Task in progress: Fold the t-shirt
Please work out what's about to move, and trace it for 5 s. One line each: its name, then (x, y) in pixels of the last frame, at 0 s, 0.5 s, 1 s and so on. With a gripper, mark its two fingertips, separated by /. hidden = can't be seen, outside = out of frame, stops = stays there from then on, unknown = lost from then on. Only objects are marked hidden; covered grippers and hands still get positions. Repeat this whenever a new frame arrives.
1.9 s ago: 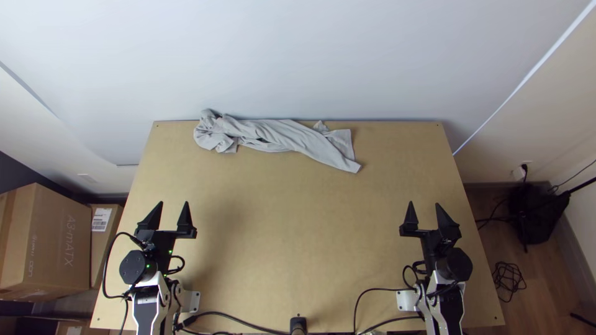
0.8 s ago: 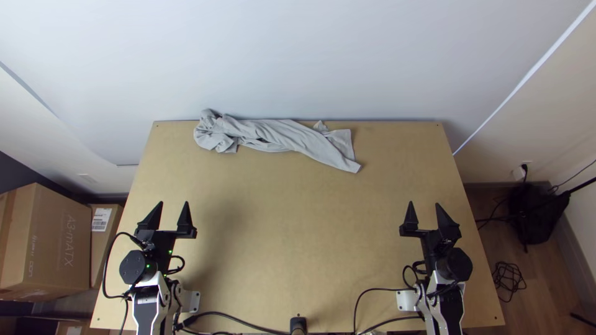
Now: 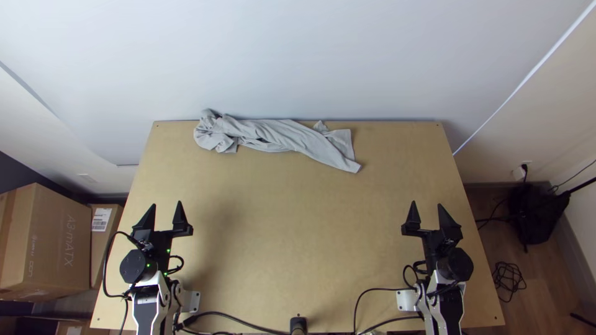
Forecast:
light grey t-shirt: (274, 138) (274, 138) (274, 138) (274, 138) (274, 138) (274, 138) (274, 138) (274, 138) (280, 138) (292, 142) (302, 149)
robot's left gripper: (158, 204)/(186, 202) (147, 205)/(176, 201) (115, 162)/(148, 155) (123, 137)/(153, 127) (169, 137)/(196, 132) (201, 144)/(225, 144) (215, 146)/(238, 147) (217, 143)/(240, 144) (230, 118)/(258, 120) (315, 150)/(315, 150) (366, 186)/(369, 189)
robot's right gripper: (412, 200)/(439, 204) (422, 193)/(450, 197) (429, 140)/(462, 143) (378, 94)/(409, 94) (355, 114)/(381, 118) (374, 125)/(399, 133) (381, 119)/(405, 127) (379, 119)/(404, 127) (375, 123)/(400, 132) (402, 116)/(423, 130) (449, 112)/(466, 133)

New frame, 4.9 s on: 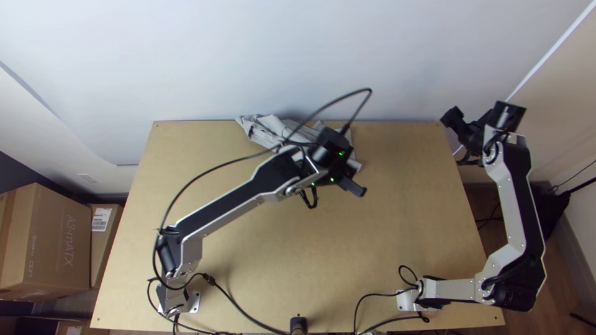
light grey t-shirt: (300, 147) (311, 157) (314, 160) (316, 163) (319, 167) (321, 172) (322, 174) stops
robot's left gripper: (347, 164)/(372, 183) (383, 215)/(383, 215) (404, 224)/(408, 228) (407, 215)/(427, 240) (391, 178)/(413, 198) (369, 181)/(385, 208) (350, 173)/(369, 196) (325, 144)/(350, 163) (311, 133)/(338, 150) (316, 127)/(342, 140) (322, 141)/(345, 153)
robot's right gripper: (441, 113)/(459, 133) (457, 114)/(474, 136) (465, 121)/(480, 143) (482, 130)/(495, 154) (470, 141)/(485, 163) (451, 157)/(467, 179) (392, 189)/(411, 209) (349, 206)/(368, 225) (342, 213)/(361, 232) (342, 216)/(361, 233) (347, 222)/(368, 238)

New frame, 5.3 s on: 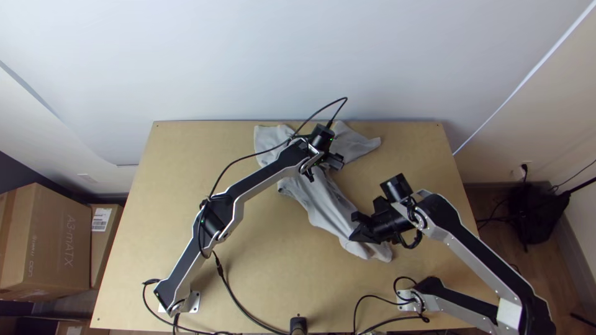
light grey t-shirt: (320, 183) (319, 188) (316, 180) (315, 174) (317, 195) (315, 214) (315, 216) (315, 216) (312, 212) (303, 207) (294, 213)
robot's left gripper: (320, 147)/(341, 158) (320, 158)/(338, 170) (305, 136)/(326, 144) (263, 115)/(290, 117) (261, 219)/(285, 228) (262, 206)/(283, 213) (279, 193)/(300, 204) (294, 197)/(313, 211) (294, 197)/(313, 212) (211, 153)/(236, 155) (200, 233)/(221, 241)
robot's right gripper: (337, 233)/(359, 244) (335, 247)/(357, 255) (354, 223)/(376, 233) (384, 162)/(405, 175) (383, 169)/(404, 182) (387, 182)/(407, 195) (385, 191)/(405, 204) stops

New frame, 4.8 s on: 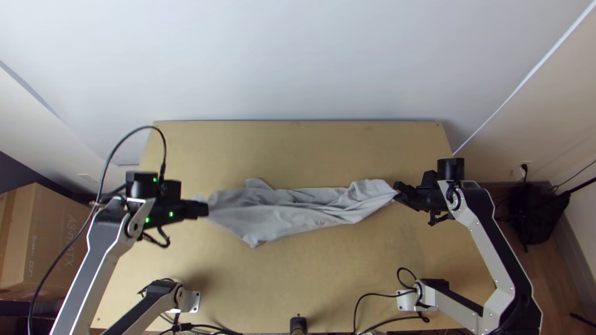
light grey t-shirt: (294, 207) (294, 222) (287, 230) (287, 230) (287, 230) (287, 230) (287, 230) (288, 229) (292, 205) (297, 180) (300, 174)
robot's left gripper: (197, 206)/(220, 208) (206, 254)/(223, 271) (213, 220)/(229, 234) (244, 193)/(263, 207) (262, 191)/(277, 208) (261, 193)/(275, 211) (254, 184)/(269, 200) (255, 192)/(269, 209) (260, 189)/(274, 206) (237, 136)/(259, 143) (173, 71)/(198, 66)
robot's right gripper: (383, 191)/(403, 203) (382, 192)/(402, 204) (384, 191)/(403, 204) (383, 193)/(403, 206) (383, 194)/(402, 208) (383, 195)/(402, 209) (386, 193)/(405, 208) (387, 192)/(406, 207) (389, 192)/(408, 207) (393, 176)/(411, 192) (422, 91)/(443, 107)

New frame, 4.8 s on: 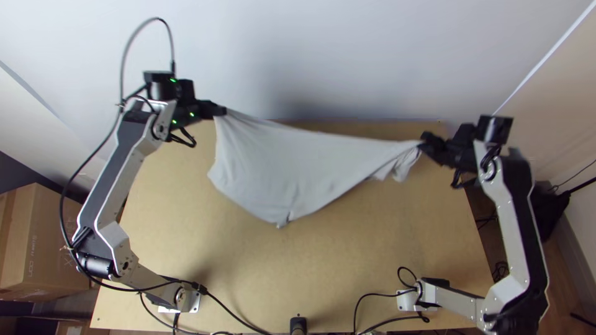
light grey t-shirt: (300, 166) (300, 187) (300, 207) (297, 227) (299, 233) (302, 223) (303, 214) (303, 208) stops
robot's left gripper: (206, 106)/(229, 105) (155, 41)/(155, 41) (48, 82)/(48, 82) (119, 156)/(119, 156) (193, 177)/(214, 176) (219, 158)/(219, 158) (217, 142)/(237, 138) (197, 127)/(218, 119) (176, 153)/(201, 146) (169, 169)/(195, 163) (166, 178)/(192, 172)
robot's right gripper: (407, 136)/(426, 152) (425, 51)/(449, 66) (576, 114)/(595, 96) (461, 146)/(480, 138) (368, 163)/(388, 171) (365, 143)/(382, 152) (364, 124)/(380, 136) (388, 119)/(404, 136) (392, 200)/(413, 217) (370, 258)/(396, 267) (359, 265)/(385, 270)

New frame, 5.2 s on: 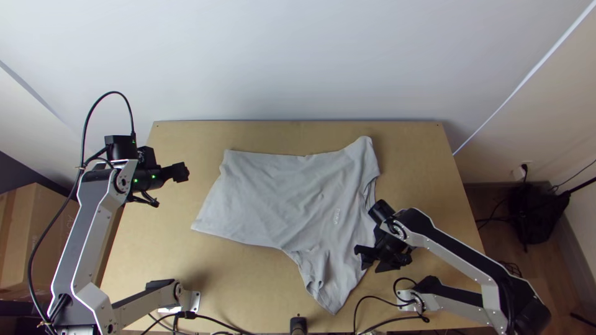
light grey t-shirt: (303, 208) (303, 208) (303, 208) (303, 208) (303, 208) (303, 207) (300, 201) (300, 181) (289, 144) (283, 106) (305, 99)
robot's left gripper: (166, 179)/(192, 173) (163, 179)/(189, 173) (166, 204)/(192, 204) (172, 224)/(196, 227) (181, 224)/(203, 229) (186, 227)/(207, 234) (190, 219)/(211, 226) (180, 178)/(206, 178) (146, 110)/(178, 105) (96, 53)/(134, 42) outside
robot's right gripper: (354, 268)/(380, 272) (347, 275)/(373, 277) (345, 278)/(370, 277) (345, 277)/(370, 276) (345, 272)/(370, 271) (348, 258)/(372, 258) (360, 234)/(383, 239) (367, 185)/(389, 191) (385, 101)/(411, 108) (420, 36)/(452, 44) outside

